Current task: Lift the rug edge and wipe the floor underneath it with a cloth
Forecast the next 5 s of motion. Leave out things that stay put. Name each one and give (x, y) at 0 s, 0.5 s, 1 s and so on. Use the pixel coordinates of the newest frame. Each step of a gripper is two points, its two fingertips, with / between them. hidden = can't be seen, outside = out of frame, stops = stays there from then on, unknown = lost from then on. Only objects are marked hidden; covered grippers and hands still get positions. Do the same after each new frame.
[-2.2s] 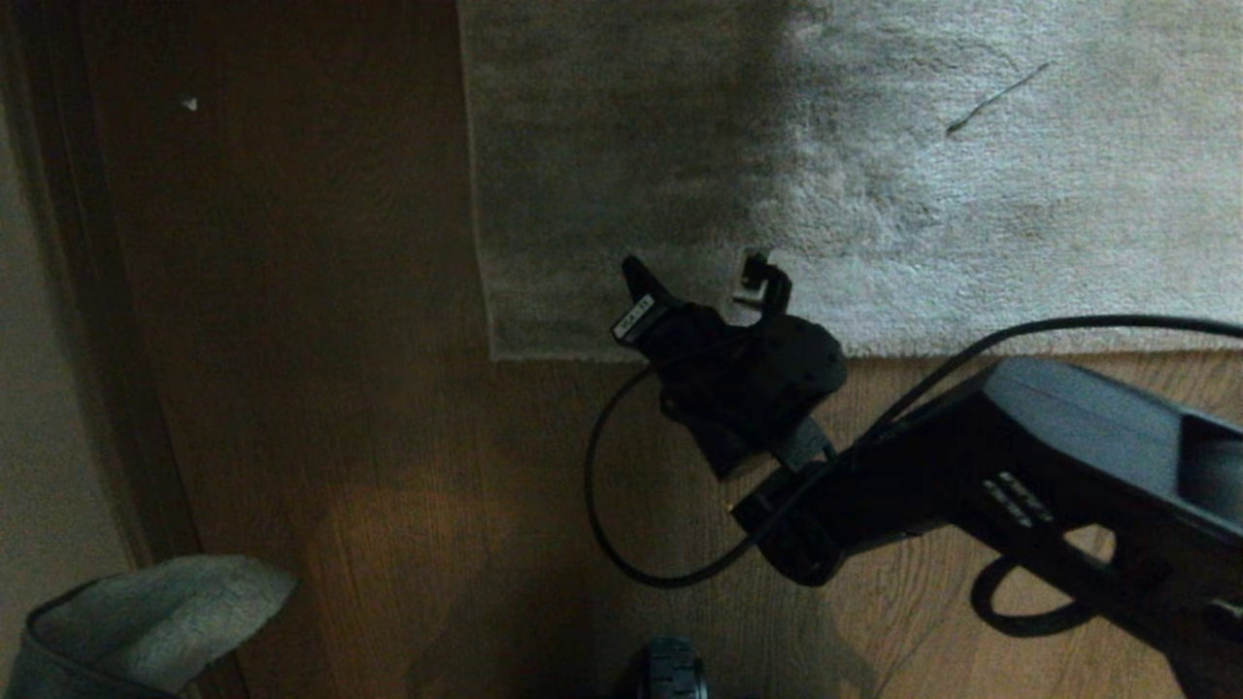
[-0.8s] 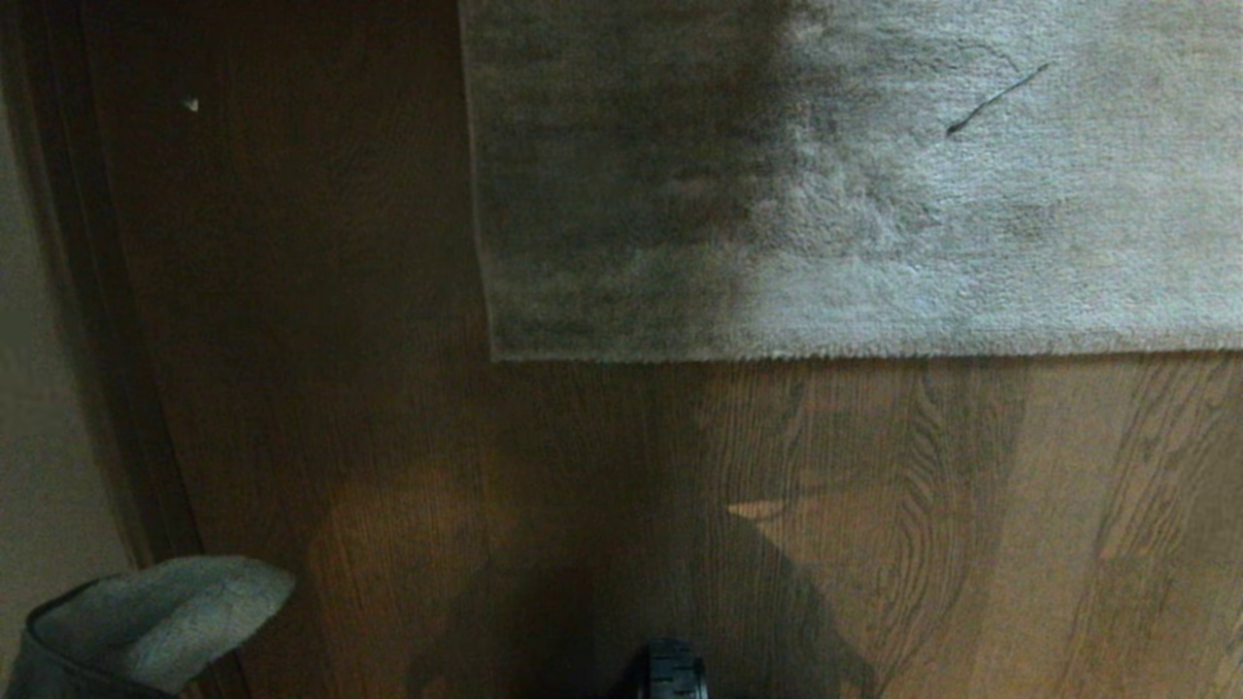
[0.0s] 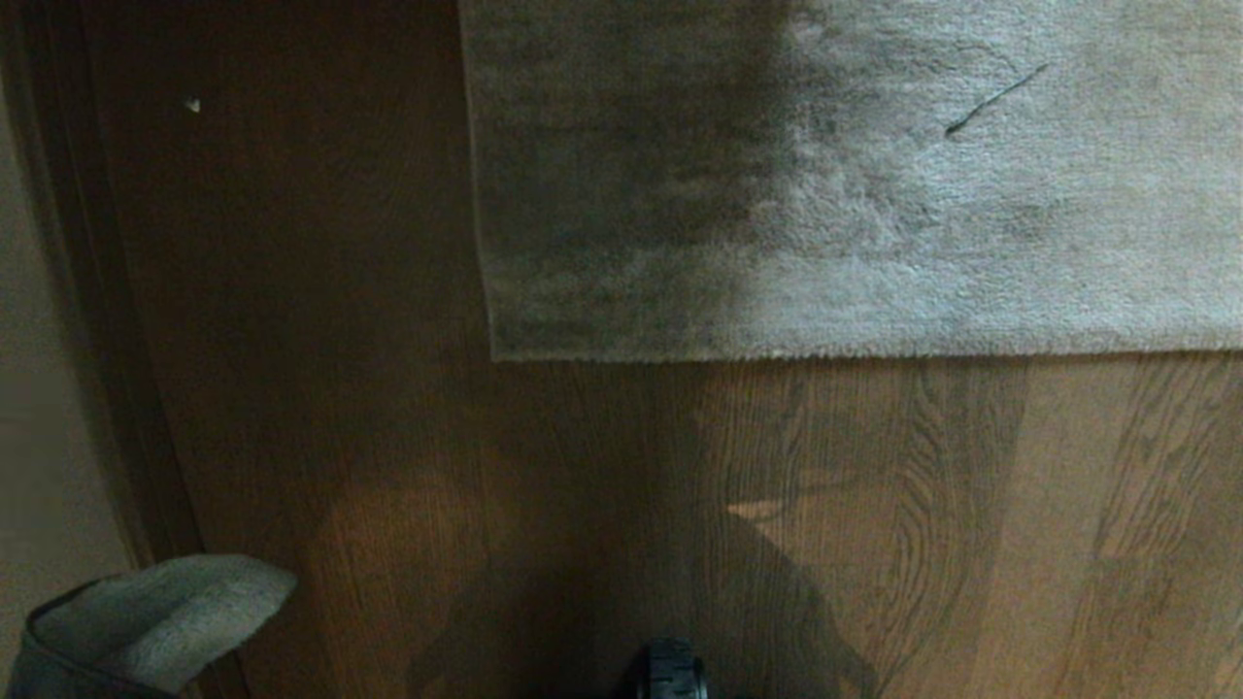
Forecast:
grey cloth: (148, 633) (148, 633) (148, 633) (148, 633) (148, 633) (148, 633) (148, 633) (148, 633) (153, 637) (183, 655) (206, 669)

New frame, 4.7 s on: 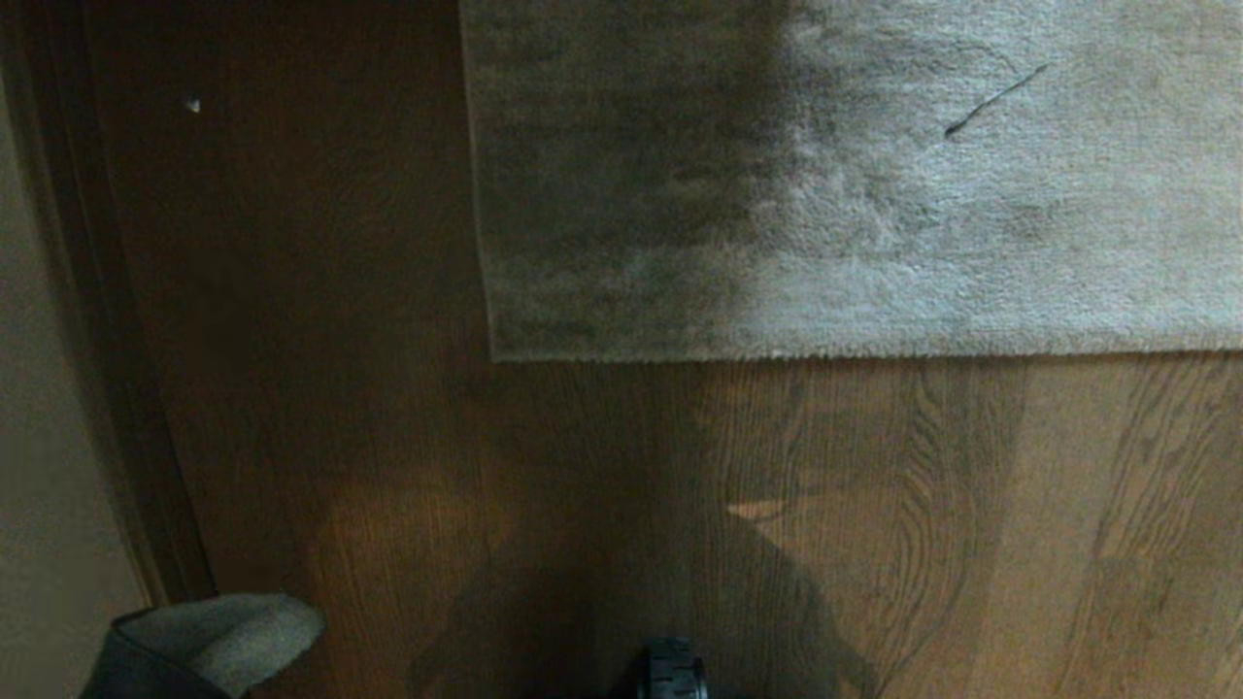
grey cloth: (196, 662) (211, 672) (227, 682) (241, 689) (248, 650) (285, 581) (311, 475) (273, 427) (249, 395) (246, 385) (264, 381)
robot's left gripper: outside outside outside outside outside (266, 595)/(272, 594) (302, 479)/(306, 478) (261, 425)/(265, 424) (218, 410)/(223, 408) (199, 403)/(236, 394) (176, 406)/(256, 386)

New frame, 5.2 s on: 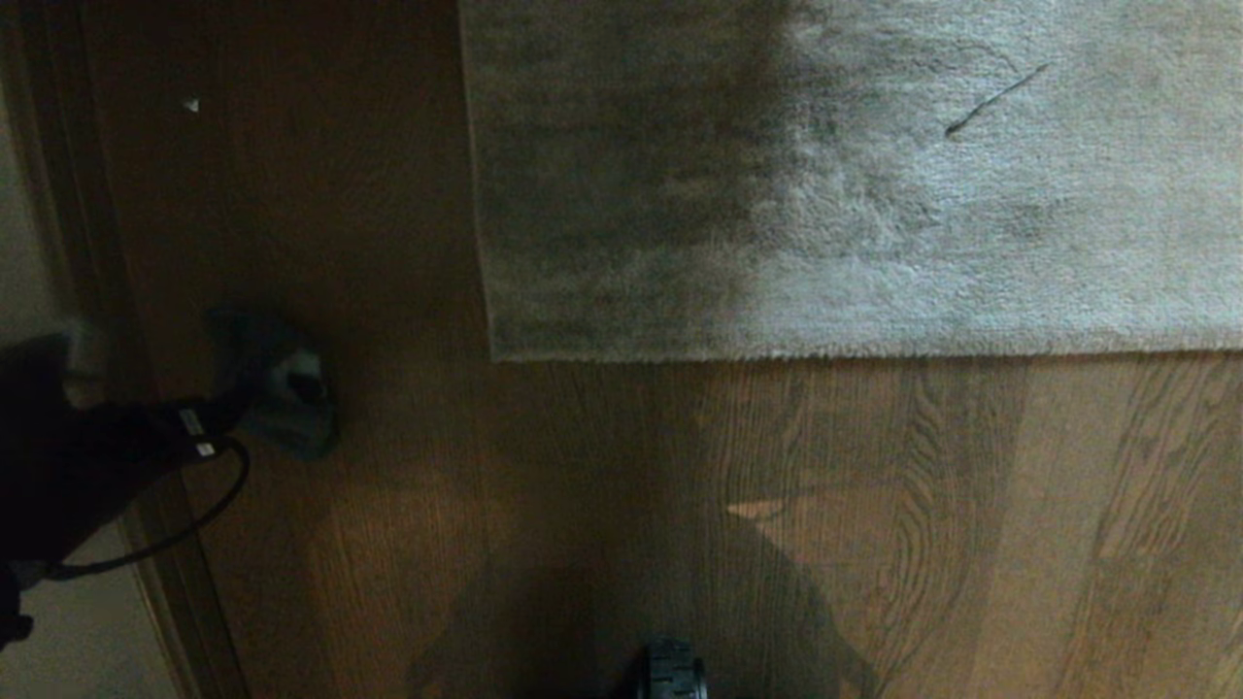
robot's left gripper: (169, 405)/(258, 382) (160, 422)/(261, 396) (146, 456)/(256, 427) (128, 497)/(246, 466) (115, 530)/(238, 497) (142, 519)/(201, 504) (165, 543)/(168, 542) (174, 595)/(177, 594) (179, 672)/(182, 672) outside outside

